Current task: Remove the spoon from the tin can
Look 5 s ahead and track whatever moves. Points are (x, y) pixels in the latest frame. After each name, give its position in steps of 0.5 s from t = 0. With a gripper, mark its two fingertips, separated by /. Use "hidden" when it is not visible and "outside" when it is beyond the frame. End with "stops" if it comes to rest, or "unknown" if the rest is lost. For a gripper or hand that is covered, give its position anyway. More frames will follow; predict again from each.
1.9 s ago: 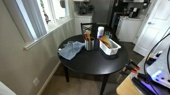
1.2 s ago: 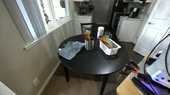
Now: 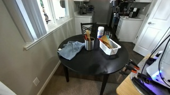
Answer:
gripper: (118, 17)/(115, 17) (118, 17)/(115, 17) (113, 21)/(111, 22) (104, 29)/(102, 30) (97, 28)/(96, 31) (94, 29)/(93, 32) (94, 29)/(93, 32) (93, 30)/(93, 33) (89, 28)/(90, 32) (85, 28)/(87, 32) (85, 29)/(87, 32)

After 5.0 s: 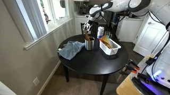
gripper: (85, 29)/(87, 32) (85, 30)/(87, 32) (85, 31)/(89, 33) (87, 30)/(90, 31) (87, 30)/(90, 32) (87, 29)/(90, 31) (86, 27)/(89, 30) (89, 29)/(91, 31) (89, 30)/(91, 32) (89, 32)/(91, 34) (89, 32)/(91, 33)

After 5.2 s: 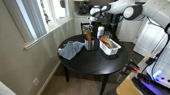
wooden spoon: (90, 39) (90, 39) (89, 39) (89, 38) (90, 38) (90, 38) (90, 37) (90, 33) (91, 28) (92, 25) (97, 27)
wooden spatula: (89, 38) (89, 38) (88, 38) (88, 38) (88, 38) (88, 38) (89, 36) (89, 33) (90, 28) (91, 25) (95, 28)
gripper: (89, 32)/(91, 33) (89, 32)/(91, 33) (88, 32)/(89, 33) (87, 31)/(89, 33) (88, 32)/(89, 34) (88, 33)/(89, 33) (88, 32)/(89, 32) (89, 27)/(90, 28) (90, 22)/(90, 22) (90, 18)/(91, 19) (94, 20)/(94, 20)

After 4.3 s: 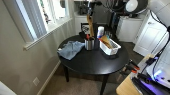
wooden spoon: (91, 24) (95, 26) (99, 29) (104, 30) (107, 33) (107, 37) (106, 39) (105, 40) (105, 41) (106, 42) (106, 43)
wooden spatula: (90, 25) (94, 27) (98, 29) (102, 31) (106, 34) (106, 37) (104, 40) (104, 41) (104, 42) (104, 42) (105, 43)
gripper: (90, 19)/(90, 19) (93, 20)/(93, 20) (96, 22)/(96, 22) (100, 24)/(100, 24) (104, 28)/(104, 28) (103, 31)/(103, 31) (101, 33)/(101, 33) (100, 36)/(100, 36) (101, 35)/(101, 35) (101, 33)/(101, 33) (100, 31)/(100, 31)

